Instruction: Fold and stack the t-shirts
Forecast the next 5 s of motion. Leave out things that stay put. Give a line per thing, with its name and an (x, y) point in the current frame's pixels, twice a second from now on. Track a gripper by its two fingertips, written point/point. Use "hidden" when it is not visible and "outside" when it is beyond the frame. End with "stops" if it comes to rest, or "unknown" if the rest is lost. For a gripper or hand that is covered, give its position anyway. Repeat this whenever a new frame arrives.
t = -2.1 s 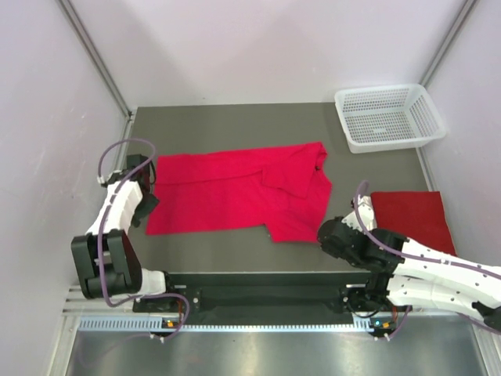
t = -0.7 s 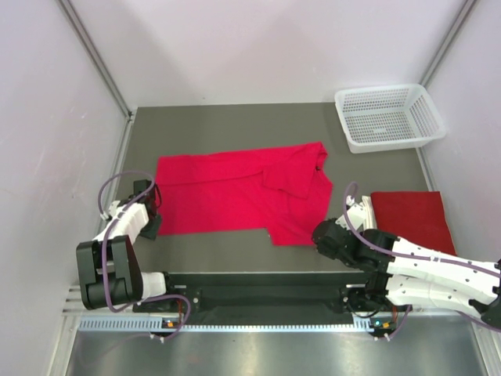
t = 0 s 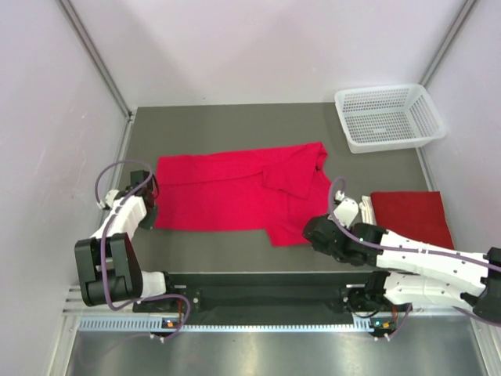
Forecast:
bright red t-shirt: (245, 191) (243, 187) (242, 182) (243, 179) stops
robot's left gripper: (148, 225)/(148, 225) (147, 210)/(147, 210) (149, 202)/(149, 202) (152, 193)/(152, 193) (155, 183)/(155, 183) (151, 190)/(157, 185) (147, 196)/(153, 191) (154, 204)/(160, 199) (149, 202)/(155, 197) (147, 202)/(153, 197) (151, 200)/(160, 192)
robot's right gripper: (314, 237)/(314, 237) (317, 208)/(317, 208) (319, 186)/(319, 186) (318, 174)/(318, 174) (321, 169)/(321, 169) (319, 167)/(319, 167) (315, 167)/(315, 167) (314, 164)/(314, 164) (313, 153)/(313, 153) (312, 154)/(312, 154) (312, 157)/(316, 156)

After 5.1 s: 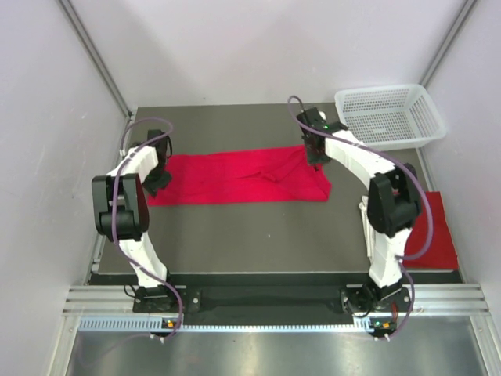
robot's left gripper: (153, 197)/(162, 189) (169, 196)/(178, 188) (167, 194)/(176, 187) (163, 192)/(172, 185) (157, 191)/(166, 185) (153, 192)/(165, 185) (170, 194)/(181, 185) (173, 191)/(184, 183) (174, 191)/(185, 183) (179, 192)/(189, 184) (181, 192)/(191, 184)
robot's right gripper: (317, 163)/(320, 163) (318, 195)/(324, 195) (316, 196)/(323, 196) (324, 197)/(324, 197) (328, 197)/(328, 197) (327, 192)/(334, 192) (280, 175)/(292, 181) (269, 179)/(278, 186) (264, 165)/(268, 167) (259, 168)/(269, 169) (263, 173)/(266, 174)

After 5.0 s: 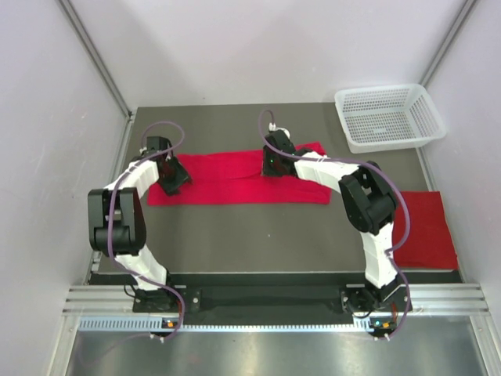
robot's left gripper: (180, 192)/(190, 184) (164, 203)/(174, 195) (166, 199)/(176, 191) (235, 160)/(245, 157) (255, 172)/(266, 171) (260, 168)/(268, 168) (266, 166)/(266, 166) (265, 165)/(266, 165) (266, 166)/(271, 166) (268, 162)/(270, 162) (267, 159)/(267, 159)
robot's right gripper: (262, 173)/(266, 173) (267, 176)/(271, 176) (268, 164)/(277, 164) (289, 155)/(294, 154) (295, 160)/(302, 158) (294, 157)/(299, 155) (296, 155)/(296, 155) (296, 150)/(296, 150) stops

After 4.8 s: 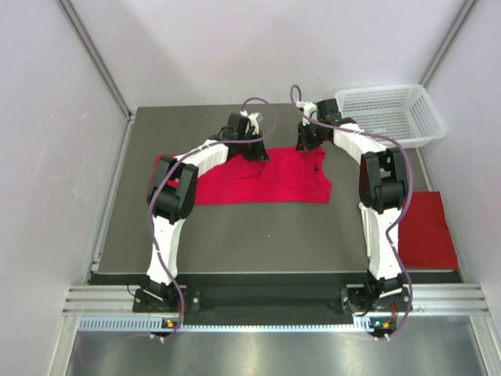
robot's left gripper: (269, 159)/(269, 159) (265, 158)/(265, 158) (261, 163)/(261, 163) (260, 164)/(260, 164) (257, 165)/(257, 165) (254, 165)/(254, 165) (251, 165)/(251, 165) (240, 165)/(244, 164) (227, 170)/(232, 168) (203, 178)/(209, 175) (200, 179)/(205, 177)
robot's right gripper: (296, 150)/(296, 150) (295, 145)/(295, 145) (290, 141)/(290, 141) (284, 135)/(284, 135) (285, 138)/(285, 138) (286, 141)/(286, 141) (285, 140)/(285, 140) (285, 139)/(287, 138) (295, 167)/(297, 167) (308, 176)/(310, 176) (317, 187)/(318, 187)

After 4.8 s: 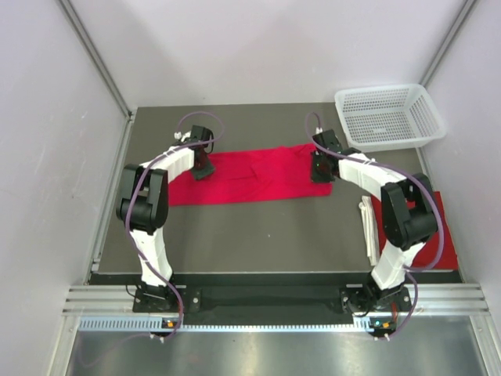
robot's left gripper: (202, 179)/(207, 176) (192, 186)/(198, 182) (186, 180)/(193, 176) (193, 197)/(197, 194) (185, 205)/(189, 202) (178, 216)/(182, 213) (174, 214)/(178, 210) (182, 200)/(189, 195) (179, 191)/(189, 186) (159, 177)/(167, 170) (140, 189)/(146, 180)
robot's right gripper: (313, 181)/(314, 181) (319, 186)/(320, 186) (321, 164)/(322, 164) (319, 139)/(322, 139) (314, 131)/(327, 132) (311, 154)/(322, 161) (316, 154)/(320, 158) (315, 146)/(315, 146) (310, 131)/(317, 135) (259, 162)/(270, 169) (212, 218)/(222, 226)

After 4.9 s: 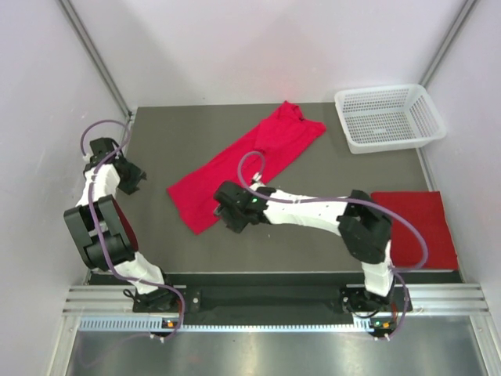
bright red t-shirt: (243, 167) (243, 167) (243, 167) (245, 168) (253, 176) (264, 193) (267, 198) stops
robot's left gripper: (139, 187)/(145, 179) (142, 185)/(147, 176) (143, 184)/(149, 175) (150, 183)/(155, 174) (167, 181)/(174, 174) (193, 211)/(202, 206) (213, 233)/(222, 229) (215, 239)/(226, 235) (218, 249)/(230, 246) (219, 250)/(227, 248) (214, 252)/(229, 248)
robot's right gripper: (217, 215)/(227, 223) (199, 224)/(207, 231) (194, 233)/(197, 236) (204, 236)/(204, 236) (231, 250)/(231, 250) (276, 281)/(276, 281) (283, 273)/(294, 276) (306, 180)/(319, 184) (298, 146)/(309, 149) (303, 136)/(310, 138) (305, 129)/(305, 129)

